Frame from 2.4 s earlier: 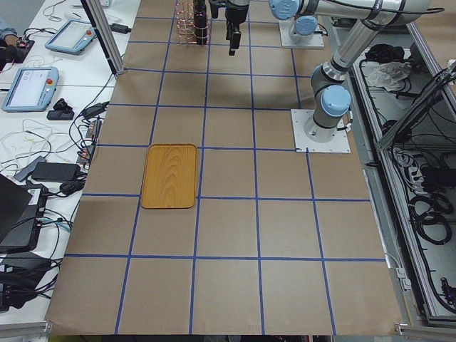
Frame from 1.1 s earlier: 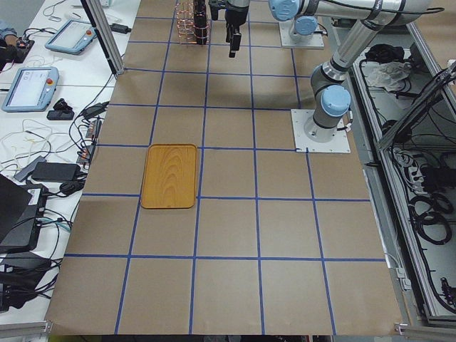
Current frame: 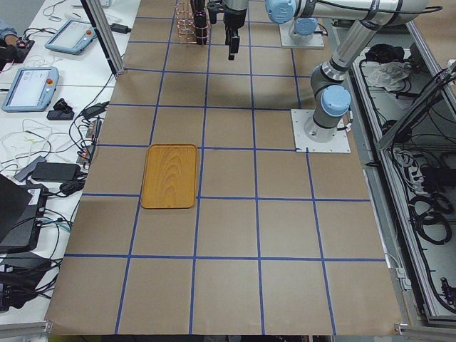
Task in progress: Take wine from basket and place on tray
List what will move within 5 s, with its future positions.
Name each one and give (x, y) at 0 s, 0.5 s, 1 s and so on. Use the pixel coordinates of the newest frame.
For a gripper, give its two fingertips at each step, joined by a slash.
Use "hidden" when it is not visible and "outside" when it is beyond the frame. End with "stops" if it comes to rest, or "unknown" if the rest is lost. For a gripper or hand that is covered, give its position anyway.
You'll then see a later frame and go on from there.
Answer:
dark wine bottle: (199, 11) (199, 10) (199, 8) (199, 6) (199, 4) (199, 3) (199, 2) hidden hidden hidden hidden

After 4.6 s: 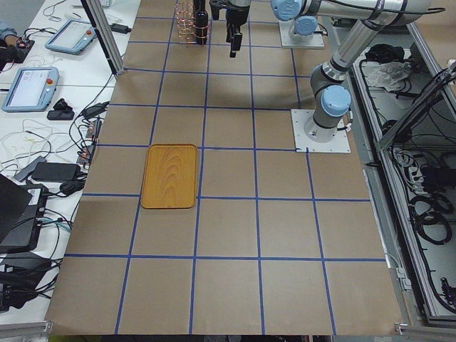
dark wine bottle: hidden hidden hidden (217, 13) (219, 37) (220, 60) (220, 71) (219, 78) (219, 83) stops
robot's left gripper: (232, 58)/(229, 44) (232, 58)/(228, 44) (231, 58)/(228, 44) (230, 64)/(227, 49) (230, 73)/(225, 58) (231, 82)/(225, 67) (231, 83)/(225, 67) (230, 84)/(224, 69) (229, 84)/(224, 68) (229, 83)/(224, 67) (234, 77)/(228, 61)
robot's right gripper: outside outside outside outside (216, 18)/(216, 15) (220, 47)/(220, 43) (224, 57)/(224, 53) (222, 63)/(222, 59) (220, 67)/(219, 63) (218, 67)/(219, 62) (219, 58)/(221, 47)

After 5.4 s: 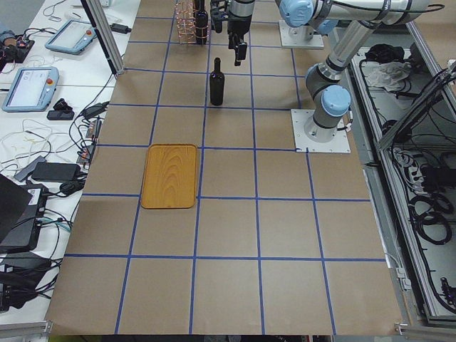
dark wine bottle: (217, 84) (217, 84) (217, 84) (217, 84) (217, 84) (217, 84) (217, 84) (211, 88) (204, 92) (196, 106) (188, 136)
robot's left gripper: (237, 66)/(231, 51) (228, 59)/(223, 44) (221, 64)/(218, 50) (213, 69)/(210, 56) (216, 74)/(214, 60) (218, 74)/(216, 62) (218, 73)/(217, 66) (218, 71)/(217, 66) (209, 71)/(208, 67) (200, 89)/(200, 83) (198, 133)/(200, 126)
robot's right gripper: (212, 28)/(213, 17) outside outside outside outside outside outside outside outside outside outside

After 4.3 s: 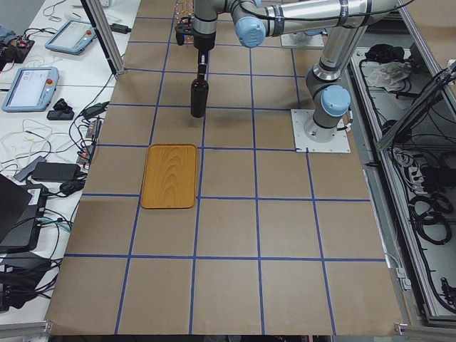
dark wine bottle: (199, 95) (191, 125) (182, 156) (176, 172) (174, 175) (171, 178) stops
robot's left gripper: (202, 78)/(202, 73) (199, 118)/(201, 112) (188, 151)/(190, 144) (176, 165)/(178, 158) (176, 169)/(178, 161) (176, 172)/(181, 156) (186, 158)/(192, 137) (197, 104)/(197, 85) (210, 70)/(206, 54) (216, 55)/(212, 41) (220, 47)/(217, 33)

